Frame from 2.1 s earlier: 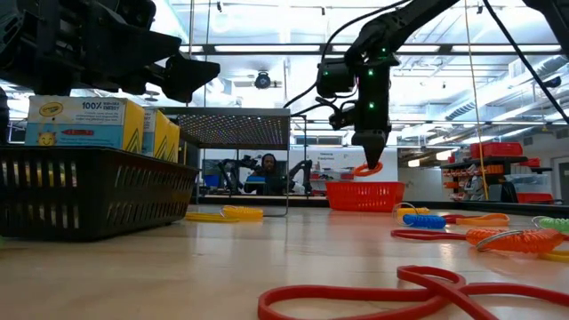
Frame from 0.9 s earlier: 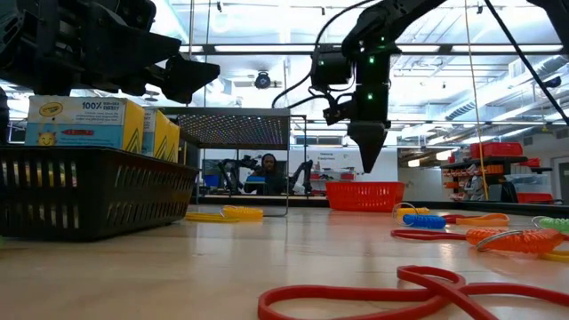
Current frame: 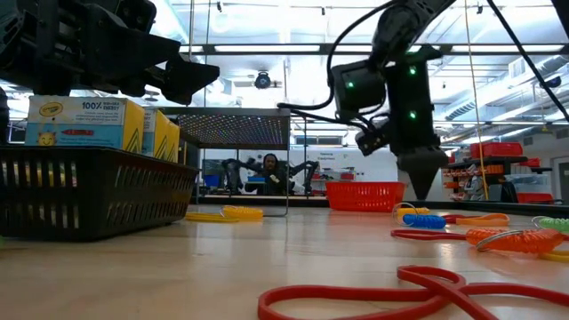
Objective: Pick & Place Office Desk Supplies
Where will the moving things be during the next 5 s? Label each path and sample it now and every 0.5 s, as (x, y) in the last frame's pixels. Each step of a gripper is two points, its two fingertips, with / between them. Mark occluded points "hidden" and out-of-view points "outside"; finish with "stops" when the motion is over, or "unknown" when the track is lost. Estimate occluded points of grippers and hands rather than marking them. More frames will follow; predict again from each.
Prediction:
yellow coil keychain: (413, 212) (413, 212) (413, 212) (413, 212) (413, 212) (413, 212) (413, 212) (413, 212) (393, 199) (360, 166) (372, 175)
robot's right gripper: (423, 201)/(420, 193) (418, 210)/(414, 204) (414, 213)/(410, 209) (407, 212)/(405, 210) (412, 215)/(411, 215) (415, 211)/(411, 208) (415, 213)/(410, 208) (424, 228)/(422, 226) (397, 210)/(397, 210) (365, 169)/(365, 169) (377, 174)/(377, 174)

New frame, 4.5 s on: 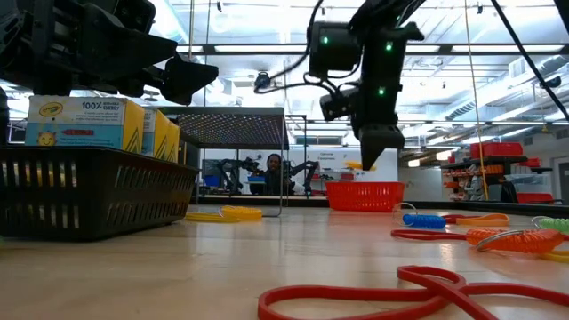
yellow coil keychain: (360, 166) (372, 175) (382, 181) hidden hidden hidden hidden hidden hidden hidden hidden
blue coil keychain: (423, 220) (423, 220) (423, 220) (423, 220) (423, 220) (422, 220) (421, 220) (419, 220) (402, 206) (375, 170) (374, 163)
robot's right gripper: (365, 169)/(365, 169) (377, 174)/(377, 174) (381, 184)/(381, 181) (374, 184)/(373, 179) (368, 162)/(366, 156) (399, 169)/(393, 170) (415, 219)/(407, 215) (418, 229)/(414, 227) (392, 205)/(392, 205) (371, 156)/(371, 155) (378, 154)/(378, 154)

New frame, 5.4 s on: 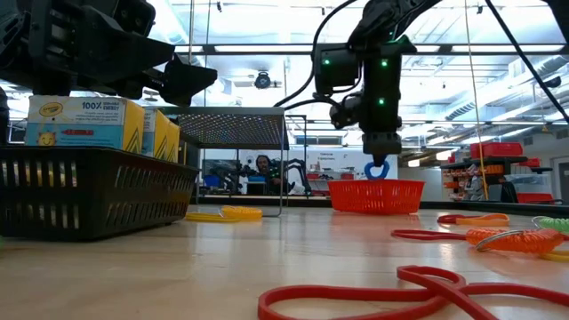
orange coil keychain: (514, 240) (514, 240) (514, 240) (514, 240) (514, 240) (514, 240) (514, 240) (514, 240) (514, 239) (512, 235) (495, 221)
robot's right gripper: (377, 166)/(377, 165) (377, 181)/(377, 181) (377, 184)/(377, 182) (374, 185)/(375, 179) (378, 182)/(372, 176) (372, 147)/(366, 140) (426, 137)/(400, 143) (480, 183)/(439, 184) (507, 222)/(458, 217) (504, 259)/(481, 253) (464, 230)/(463, 229)

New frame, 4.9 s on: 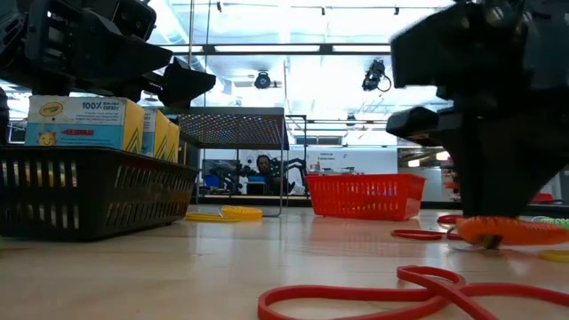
orange coil keychain: (511, 232) (388, 153) (376, 154) hidden hidden hidden hidden hidden hidden hidden hidden
robot's right gripper: (481, 242)/(479, 242) (381, 154)/(381, 154) (379, 151)/(379, 151) (390, 184)/(389, 183) (386, 187)/(382, 180) (363, 149)/(362, 137) (429, 128)/(427, 121) (541, 159)/(527, 152) outside/(565, 181) outside outside

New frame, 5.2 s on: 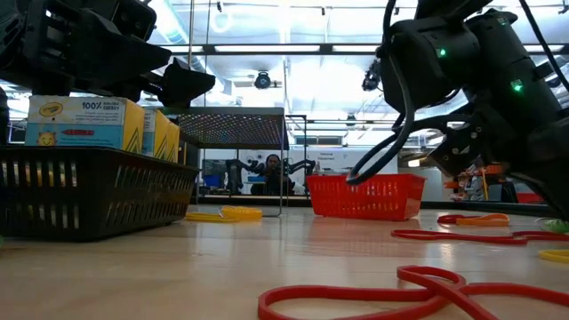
green coil keychain: (557, 226) (527, 193) (441, 144) (394, 151) (355, 167) hidden hidden hidden hidden hidden hidden
perforated metal shelf: (220, 153) (220, 153) (220, 153) (220, 153) (220, 153) (220, 153) (220, 153) (220, 153) (216, 153) (209, 152) (202, 152)
robot's right gripper: outside (543, 201)/(543, 201) (446, 141)/(446, 141) (373, 155)/(373, 155) (350, 167)/(350, 167) (350, 181)/(351, 180) (345, 170)/(344, 165) (291, 130)/(283, 130) (273, 188)/(264, 181) (262, 202)/(253, 191) (259, 218)/(250, 207)

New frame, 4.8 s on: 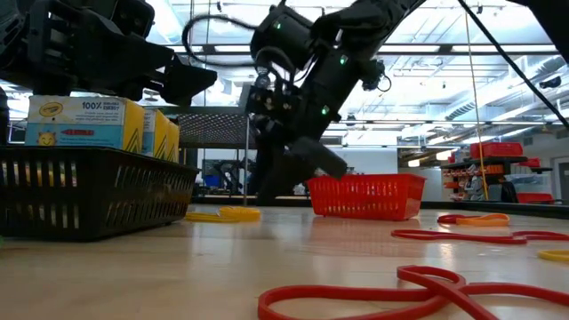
yellow coil keychain: (239, 213) (236, 213) (263, 206) (291, 211) (304, 179) (314, 138) (348, 145) (349, 157) hidden hidden hidden
robot's right gripper: (257, 204)/(248, 193) (258, 219)/(247, 209) (292, 230)/(284, 227) (327, 228)/(325, 228) (323, 209)/(323, 209) (319, 127)/(319, 127) (360, 136)/(359, 136) (359, 150)/(359, 150) (358, 154)/(356, 154) (255, 96)/(257, 105) outside

